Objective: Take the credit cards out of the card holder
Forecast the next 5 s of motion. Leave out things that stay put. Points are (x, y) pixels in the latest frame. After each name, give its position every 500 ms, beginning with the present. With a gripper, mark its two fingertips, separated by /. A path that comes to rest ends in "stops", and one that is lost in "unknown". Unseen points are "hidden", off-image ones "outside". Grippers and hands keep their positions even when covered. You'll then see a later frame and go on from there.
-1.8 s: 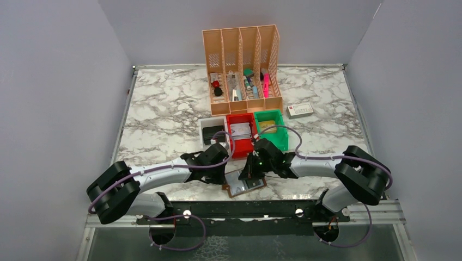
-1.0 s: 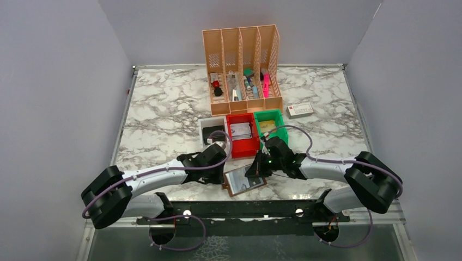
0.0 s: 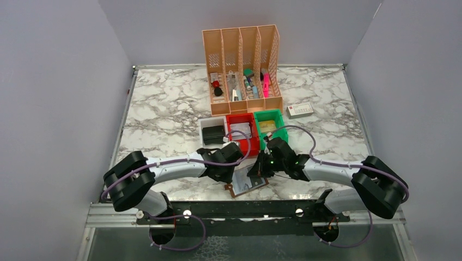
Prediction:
light grey card: (254, 175) (255, 174) (255, 174) (255, 174) (253, 173) (253, 173) (253, 167) (252, 159) (246, 135) hidden hidden
robot's left gripper: (227, 180)/(231, 181) (228, 180)/(232, 181) (238, 167)/(246, 169) (241, 180)/(241, 180) (242, 181)/(242, 181) (243, 181)/(243, 181) (236, 171)/(246, 174) (216, 155)/(232, 155) (186, 139)/(207, 136) (177, 144)/(199, 142) (177, 144)/(199, 143)
robot's right gripper: (248, 174)/(248, 174) (252, 171)/(252, 171) (252, 171)/(252, 171) (252, 172)/(252, 172) (249, 175)/(250, 176) (250, 175)/(250, 175) (256, 165)/(256, 165) (255, 157)/(255, 157) (249, 135)/(249, 135) (244, 129)/(244, 129) (239, 127)/(239, 126)

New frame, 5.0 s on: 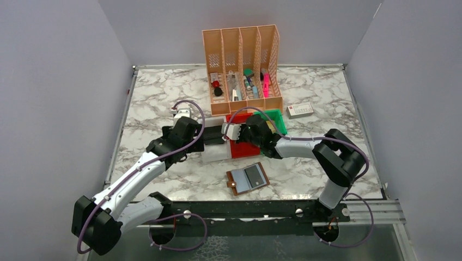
robot's left gripper: (177, 144)/(199, 143) (178, 145)/(199, 144) (178, 144)/(199, 144) (210, 146)/(227, 146) (238, 164)/(251, 167) (243, 171)/(252, 173) (245, 180)/(250, 181) (242, 183)/(248, 184) (243, 182)/(249, 181) (244, 181)/(245, 181) (242, 180)/(242, 180)
robot's right gripper: (239, 127)/(239, 126) (238, 131)/(239, 125) (245, 130)/(252, 125) (254, 161)/(261, 160) (258, 171)/(262, 170) (257, 174)/(260, 173) (257, 174)/(258, 174) (256, 174)/(257, 174) stops

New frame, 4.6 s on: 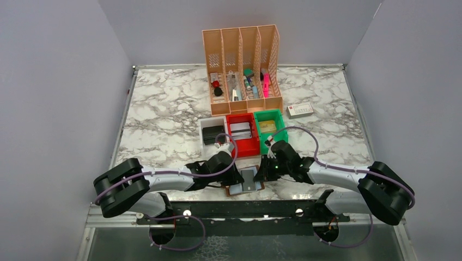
brown card holder: (244, 181) (242, 180) (242, 180) (240, 179) (239, 178) (236, 178) (235, 178) (233, 177) stops
black card: (248, 180) (246, 180) (246, 180) (243, 178) (241, 177) (239, 177) (237, 177) (236, 176) (234, 176) stops
robot's left gripper: (244, 181)/(244, 181) (241, 180)/(241, 180) (241, 180)/(241, 180) (238, 178)/(238, 178) (236, 178)/(236, 178) (232, 177)/(232, 177) (232, 177)/(232, 177) (231, 177)/(231, 177) (230, 176)/(230, 176) stops
robot's right gripper: (254, 180)/(255, 180) (254, 176)/(255, 176) (248, 178)/(250, 178) (250, 176)/(252, 176) (252, 175)/(253, 174) (252, 173)/(254, 173) (240, 175)/(244, 174) (239, 174)/(243, 174) (240, 173)/(243, 173) stops

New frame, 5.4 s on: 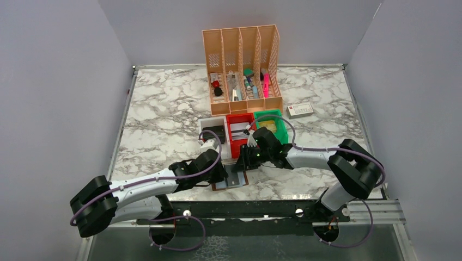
black card: (232, 176) (231, 177) (230, 178) (228, 178) (228, 178) (228, 178) (228, 178) (227, 179) (224, 179) stops
robot's left gripper: (227, 176)/(228, 175) (225, 177)/(228, 177) (221, 179)/(227, 178) (221, 178)/(223, 177) (221, 176)/(222, 176) (221, 177)/(221, 177) (222, 177)/(223, 177) (222, 178)/(222, 178) (217, 179)/(217, 179) stops
robot's right gripper: (233, 170)/(237, 170) (234, 172)/(236, 172) (233, 173)/(235, 173) (233, 172)/(234, 172) (232, 172)/(234, 172) (232, 172)/(234, 172) (232, 172)/(234, 172) (232, 172)/(234, 172) (232, 172)/(234, 172) (232, 171)/(235, 170) (227, 178)/(231, 176)

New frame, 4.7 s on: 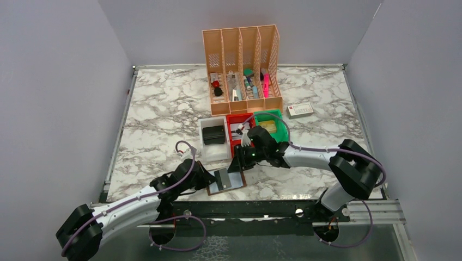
black card: (223, 180) (222, 180) (222, 180) (222, 179) (219, 176) (214, 171) (213, 166) (220, 162) (226, 159) stops
robot's left gripper: (216, 179)/(216, 179) (216, 178)/(218, 178) (217, 180)/(222, 177) (219, 181)/(223, 178) (221, 178)/(221, 178) (211, 169)/(211, 169) (211, 158)/(211, 158) (219, 156)/(219, 156) (227, 157)/(227, 157) (227, 157)/(227, 157) (216, 150)/(226, 149)
robot's right gripper: (228, 172)/(231, 171) (227, 178)/(231, 177) (227, 178)/(230, 177) (227, 178)/(229, 177) (227, 177)/(229, 177) (229, 174)/(232, 174) (229, 160)/(237, 158) (232, 159)/(239, 159) (229, 156)/(232, 156) stops

